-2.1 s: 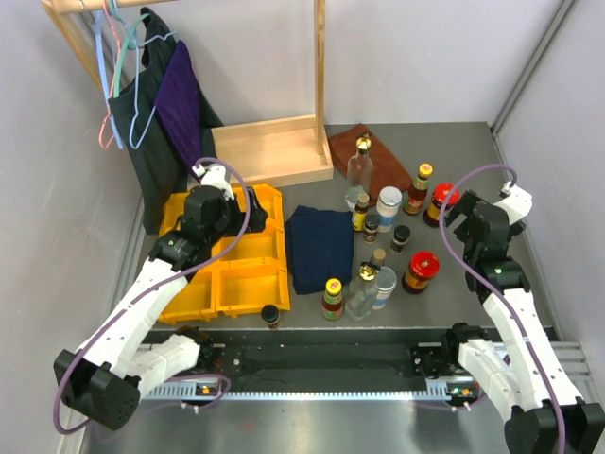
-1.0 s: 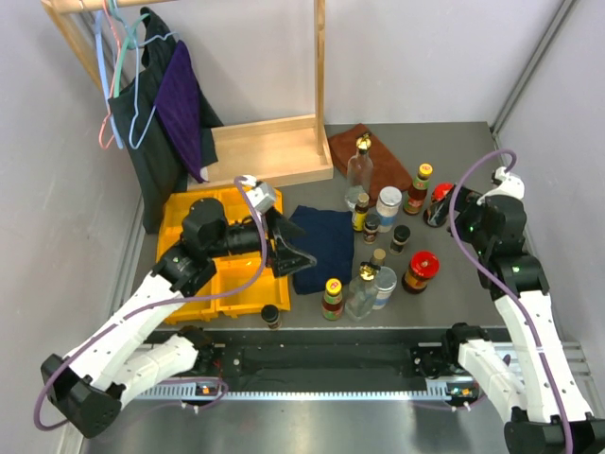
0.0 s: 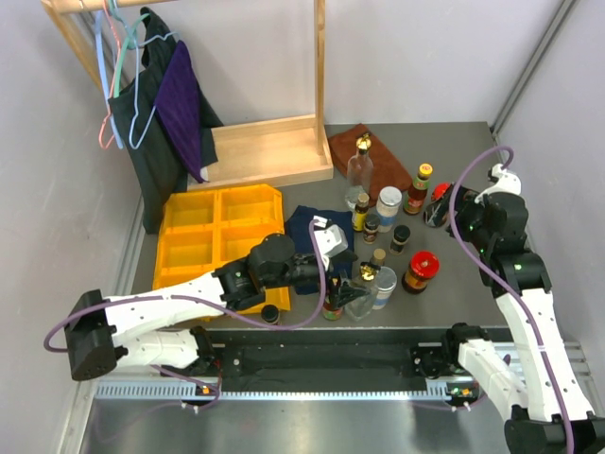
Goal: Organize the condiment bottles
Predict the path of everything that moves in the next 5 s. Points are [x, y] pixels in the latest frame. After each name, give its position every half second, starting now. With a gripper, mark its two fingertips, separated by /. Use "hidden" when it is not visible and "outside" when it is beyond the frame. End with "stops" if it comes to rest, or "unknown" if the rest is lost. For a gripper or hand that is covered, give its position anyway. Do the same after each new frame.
clear glass bottle with gold pourer: [361, 293] [361, 293] [362, 295] [363, 303] [363, 312] [361, 286] [336, 230] [283, 194] [245, 186] [233, 185] [232, 186]
robot's left gripper: [359, 259]/[370, 291] [370, 261]/[379, 285] [377, 269]/[381, 282] [379, 276]/[383, 290] [377, 288]/[379, 303] [377, 259]/[380, 275] [339, 192]/[352, 204] [274, 151]/[292, 154] [227, 141]/[241, 139] [214, 142]/[228, 140] [226, 162]/[239, 162]

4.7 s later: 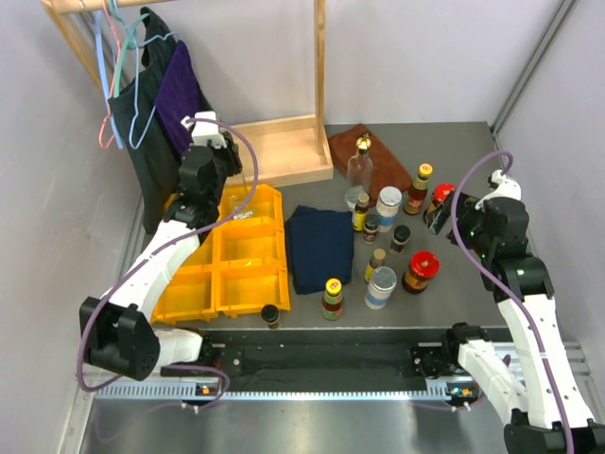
clear glass bottle with gold pourer: [358, 174] [358, 174] [358, 174] [358, 174] [358, 174] [358, 174] [358, 174] [358, 174] [360, 171] [356, 159] [334, 149]
robot's left gripper: [221, 146]/[235, 145] [224, 165]/[237, 164] [200, 165]/[235, 161] [183, 170]/[220, 163] [177, 212]/[213, 205] [175, 230]/[210, 222] [174, 230]/[209, 221] [174, 230]/[209, 221] [175, 232]/[209, 223] [179, 235]/[212, 226] [181, 236]/[213, 227]
robot's right gripper: [429, 215]/[463, 226] [428, 213]/[462, 225] [427, 213]/[460, 224] [426, 217]/[459, 228] [393, 188]/[423, 187] [364, 163]/[394, 156] [351, 153]/[378, 146] [350, 150]/[365, 145] [354, 147]/[365, 144] [353, 125]/[364, 122] [323, 110]/[335, 104]

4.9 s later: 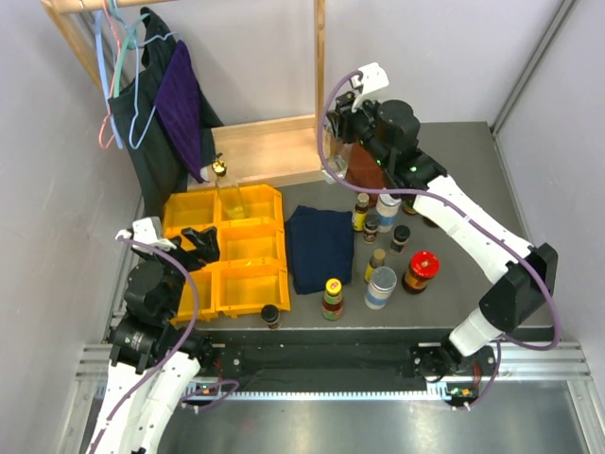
clear glass bottle with gold pourer: [338, 148] [305, 161] [273, 174] [261, 176] [255, 180] [255, 185] stops
robot's left gripper: [181, 236]/[213, 227] [180, 236]/[213, 228] [179, 236]/[212, 228] [180, 237]/[212, 228] [180, 237]/[212, 228] [180, 237]/[212, 228] [180, 237]/[212, 228] [180, 237]/[212, 228] [187, 236]/[219, 230] [211, 241]/[240, 242] [230, 259]/[255, 258]
robot's right gripper: [328, 112]/[340, 107] [290, 115]/[301, 108] [248, 142]/[258, 135] [237, 147]/[246, 141] [234, 158]/[243, 152] [236, 163]/[245, 157] [234, 166]/[250, 156] [236, 164]/[264, 147] [242, 172]/[271, 151] [302, 203]/[334, 188] [332, 234]/[363, 223]

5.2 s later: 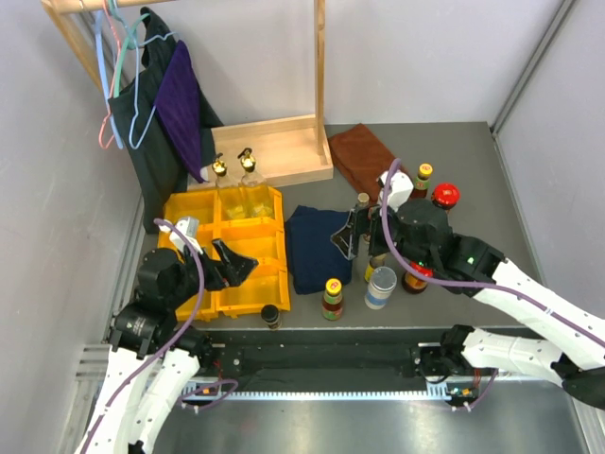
robot's left gripper: [232, 264]/[256, 261] [240, 265]/[265, 258] [259, 240]/[292, 240] [245, 285]/[275, 286] [252, 306]/[279, 310] [258, 313]/[285, 319] [261, 313]/[281, 317] [266, 312]/[280, 315] [265, 279]/[281, 282] [243, 231]/[260, 229] [230, 238]/[245, 234]
robot's right gripper: [334, 237]/[365, 227] [334, 243]/[365, 234] [338, 239]/[371, 231] [343, 241]/[377, 232] [344, 240]/[378, 231] [345, 239]/[380, 231] [347, 238]/[381, 230] [348, 237]/[382, 229] [353, 237]/[388, 229] [357, 240]/[391, 232] [362, 238]/[396, 231]

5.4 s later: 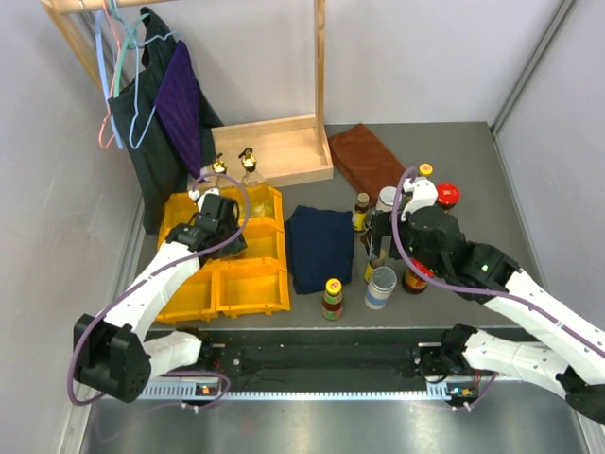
small black-capped spice jar: hidden hidden hidden hidden hidden hidden [398, 239] [405, 231] [406, 214] [372, 211] [320, 220]
robot's left gripper: [228, 249]/[242, 244] [223, 252]/[249, 242] [215, 242]/[247, 232] [201, 240]/[235, 232] [201, 250]/[233, 244] [202, 247]/[234, 242] [202, 247]/[235, 242] [202, 247]/[235, 242] [202, 247]/[235, 242] [196, 247]/[229, 241] [194, 247]/[227, 240]
robot's right gripper: [364, 236]/[399, 230] [365, 237]/[400, 231] [371, 236]/[406, 231] [384, 236]/[419, 234] [393, 231]/[415, 231] [395, 237]/[414, 238] [395, 233]/[408, 233] [401, 232]/[415, 232] [417, 207]/[432, 208] [370, 203]/[383, 200] [291, 223]/[302, 215]

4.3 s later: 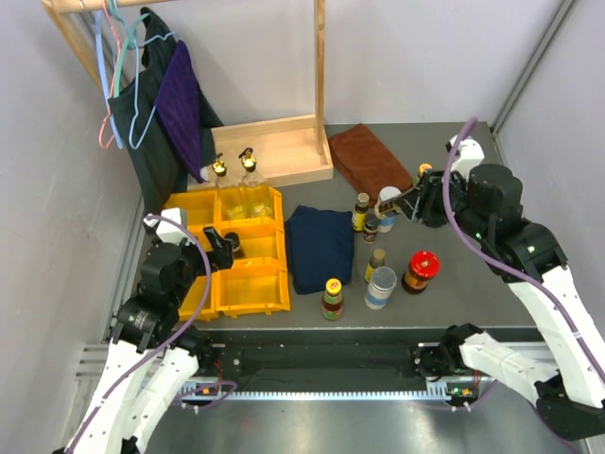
small black-capped spice jar: [389, 208] [337, 217] [285, 225] [264, 233] [267, 239] stops
robot's left gripper: [198, 247]/[231, 241] [195, 247]/[228, 241] [181, 250]/[214, 239] [173, 252]/[206, 239] [173, 253]/[206, 239] [174, 252]/[206, 239] [174, 252]/[206, 239] stops
robot's right gripper: [397, 199]/[411, 198] [315, 216]/[326, 210] [264, 224]/[275, 216] [257, 233]/[268, 225] [259, 238]/[270, 230] [260, 239]/[271, 231] [258, 242]/[277, 229] [268, 221]/[298, 202] [326, 225]/[361, 213] [358, 227]/[390, 224] [362, 223]/[385, 223]

